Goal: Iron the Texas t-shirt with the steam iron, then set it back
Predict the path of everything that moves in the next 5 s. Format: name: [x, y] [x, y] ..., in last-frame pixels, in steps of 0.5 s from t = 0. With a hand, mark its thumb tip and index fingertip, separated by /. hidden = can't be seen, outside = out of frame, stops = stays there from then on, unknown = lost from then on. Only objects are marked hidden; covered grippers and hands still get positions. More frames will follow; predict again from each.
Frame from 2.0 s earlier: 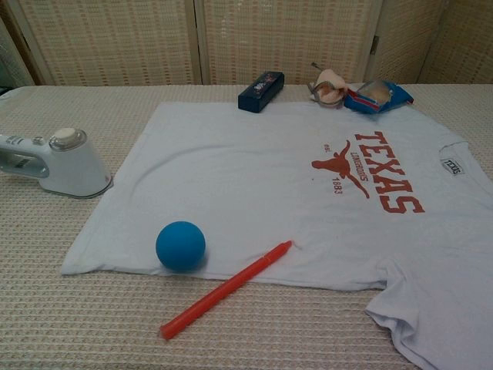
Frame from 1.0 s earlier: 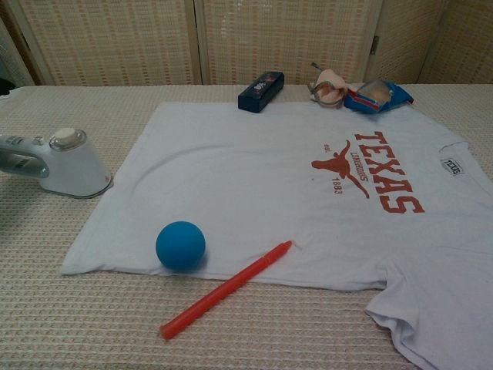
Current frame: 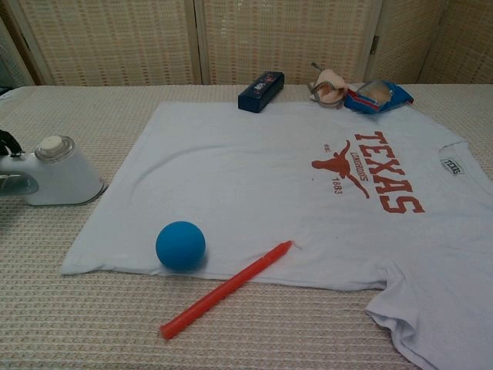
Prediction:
white steam iron: [51, 174] [50, 174] [50, 174] [53, 173] [71, 147] [134, 114] [209, 146] [211, 169] [169, 157] [110, 139] [189, 148]
left robot hand: [0, 187]/[20, 153] [25, 183]/[39, 146] [26, 177]/[37, 150] [33, 178]/[45, 145] [49, 152]/[58, 119] [113, 119]/[122, 80] [191, 142]/[207, 115] [194, 163]/[209, 140] [152, 157]/[165, 132] [93, 142]/[106, 115] [169, 151]/[183, 119]
right robot hand: outside outside outside outside outside [491, 232]/[480, 194] [491, 266]/[442, 235] [491, 273]/[437, 243] [491, 274]/[435, 244] [491, 273]/[431, 244] [491, 274]/[431, 245]

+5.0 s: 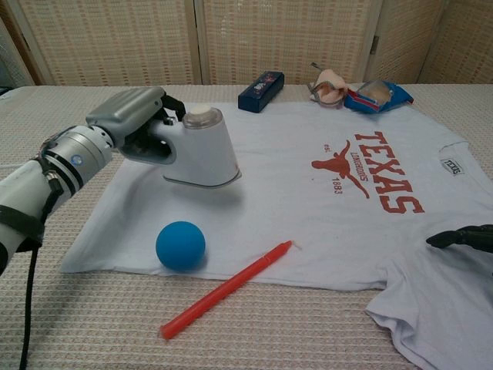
white steam iron: [189, 148] [195, 139] [196, 152] [196, 158] [186, 149] [168, 150] [185, 170] [201, 179] [133, 134] [57, 141] [52, 156]
left robot hand: [169, 151]/[183, 119] [180, 136]/[190, 113] [180, 154]/[190, 128] [180, 158]/[192, 132] [169, 144]/[185, 120] [152, 146]/[167, 124] [167, 167]/[184, 143] [182, 174]/[201, 148] [113, 133]/[128, 106] [39, 144]/[50, 114] [28, 161]/[44, 121]
right robot hand: [491, 274]/[431, 245] [491, 274]/[432, 245] [491, 274]/[431, 245] [489, 274]/[429, 244] [490, 274]/[430, 244] [488, 274]/[429, 245] [488, 275]/[428, 245] [491, 275]/[431, 245] [491, 264]/[435, 234] [491, 232]/[441, 201] [491, 223]/[453, 192]

